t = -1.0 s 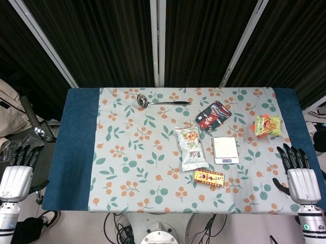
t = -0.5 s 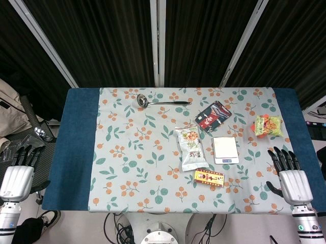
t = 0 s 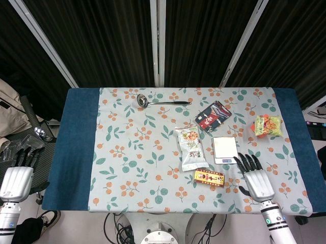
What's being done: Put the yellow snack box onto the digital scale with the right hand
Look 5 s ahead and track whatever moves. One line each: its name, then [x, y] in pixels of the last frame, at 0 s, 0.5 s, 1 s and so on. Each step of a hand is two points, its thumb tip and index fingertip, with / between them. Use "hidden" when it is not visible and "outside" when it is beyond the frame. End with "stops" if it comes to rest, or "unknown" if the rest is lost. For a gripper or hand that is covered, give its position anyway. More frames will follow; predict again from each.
yellow snack box: [209, 177] [209, 177] [208, 177] [207, 176] [209, 174] [219, 167] [226, 150] [227, 146] [230, 148] [229, 147] [227, 146]
left robot hand: [49, 183]/[44, 148] [44, 186]/[39, 150] [41, 187]/[36, 152] [41, 188]/[34, 154] [42, 189]/[36, 154] [44, 188]/[39, 153] [44, 188]/[39, 152] [45, 188]/[40, 152] [47, 189]/[43, 154] stops
right robot hand: [240, 187]/[234, 158] [225, 190]/[218, 161] [218, 189]/[211, 163] [215, 187]/[209, 163] [219, 184]/[212, 163] [225, 177]/[220, 162] [233, 163]/[230, 147] [233, 157]/[231, 141] [238, 159]/[235, 144] [238, 158]/[235, 143] [236, 159]/[234, 137]

